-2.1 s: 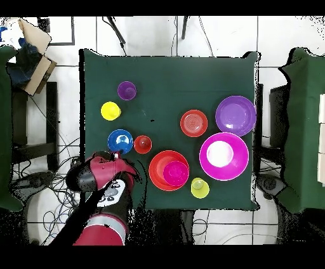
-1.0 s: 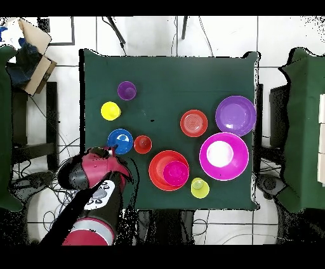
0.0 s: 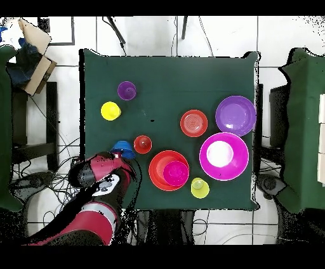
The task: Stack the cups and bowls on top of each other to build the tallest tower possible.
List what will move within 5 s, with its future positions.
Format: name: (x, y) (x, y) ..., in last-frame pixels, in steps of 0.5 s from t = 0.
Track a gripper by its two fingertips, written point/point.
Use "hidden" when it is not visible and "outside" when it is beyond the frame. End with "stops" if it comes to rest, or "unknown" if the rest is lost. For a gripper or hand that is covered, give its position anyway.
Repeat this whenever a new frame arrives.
small blue bowl: (122, 151) (126, 149) (125, 142) (125, 144) (137, 144) (167, 138) (192, 131) (191, 129) (191, 135) (189, 141) (185, 146)
red cup: (143, 145) (144, 144) (153, 135) (159, 126) (157, 122) (157, 122) (157, 123) stops
gripper: (113, 151)/(121, 151) (118, 149)/(119, 148) (116, 143)/(116, 143) (114, 145)/(114, 145) (126, 145)/(126, 145) (158, 137)/(158, 137) (179, 132)/(179, 132) (177, 130)/(177, 130) (176, 136)/(176, 136) (178, 144)/(178, 144) (173, 150)/(173, 150)

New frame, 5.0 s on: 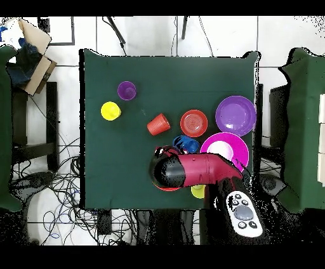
small blue bowl: (185, 145) (180, 154) (178, 167) (178, 176) (180, 177) (180, 180) (179, 186) (179, 192) (180, 192) (181, 189) (183, 185)
large red bowl: (169, 171) (169, 171) (169, 171) (169, 171) (169, 171) (169, 171) (172, 174) (174, 181) (174, 181) (172, 179) (168, 177)
small magenta bowl: hidden hidden (176, 174) (176, 174) (176, 174) (176, 174) (176, 180) (178, 185) (178, 185) (177, 183) (175, 181)
gripper: (174, 149)/(174, 149) (169, 156)/(169, 156) (167, 171)/(167, 171) (167, 179)/(167, 179) (169, 181)/(169, 181) (168, 183)/(168, 183) (169, 189)/(169, 189) (169, 194)/(169, 194) (169, 195)/(169, 195) (170, 193)/(170, 193) (173, 189)/(173, 189)

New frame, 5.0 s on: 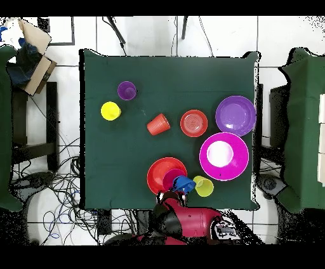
small blue bowl: (183, 185) (181, 182) (177, 181) (174, 180) (172, 181) stops
gripper: (173, 187)/(173, 187) (171, 185)/(171, 185) (164, 184)/(164, 184) (163, 183)/(163, 183) (159, 183)/(168, 183) (159, 183)/(168, 183) (159, 183)/(169, 183) (160, 182)/(170, 182) (160, 182)/(169, 182) (162, 181)/(172, 181) (163, 185)/(174, 186)

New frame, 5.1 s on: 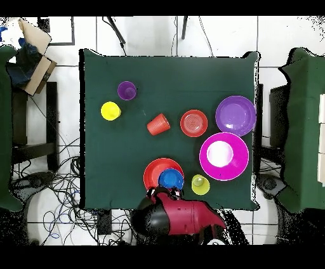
gripper: (163, 186)/(173, 187) (159, 194)/(169, 193) (161, 204)/(170, 203) (161, 213)/(170, 212) (155, 215)/(164, 214) (155, 212)/(164, 211) (156, 211)/(165, 210) (153, 209)/(162, 208) (151, 205)/(160, 204) (152, 201)/(161, 199) (157, 196)/(165, 195)

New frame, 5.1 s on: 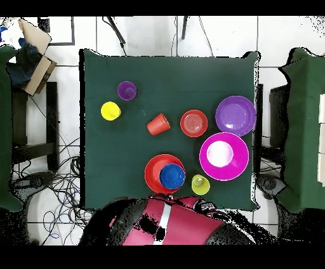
small blue bowl: (172, 176) (172, 171) (172, 167) (174, 162) (177, 157) (180, 153) (182, 148) (177, 150) (169, 155) (173, 158) (178, 155)
large red bowl: (165, 174) (165, 169) (165, 163) (168, 157) (171, 151) (173, 148) (175, 145) (174, 145) (172, 148) stops
gripper: (157, 194)/(166, 194) (158, 190)/(167, 190) (153, 185)/(162, 184) (152, 178)/(161, 177) (154, 171)/(163, 170) (160, 168)/(169, 168) (163, 165)/(172, 165) (164, 162)/(173, 162) (157, 168)/(167, 166) (156, 167)/(166, 166) (158, 161)/(169, 160)

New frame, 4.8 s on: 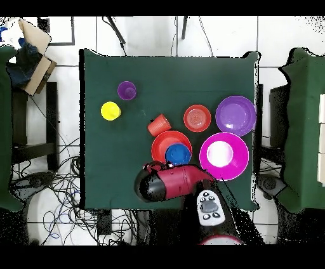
gripper: (158, 163)/(168, 162) (159, 159)/(170, 159) (160, 151)/(171, 151) (164, 132)/(176, 132) (165, 119)/(176, 119) (170, 111)/(181, 112) (182, 107)/(194, 108) (187, 103)/(198, 104) (182, 101)/(194, 102) (183, 102)/(194, 102) (181, 104)/(192, 104)

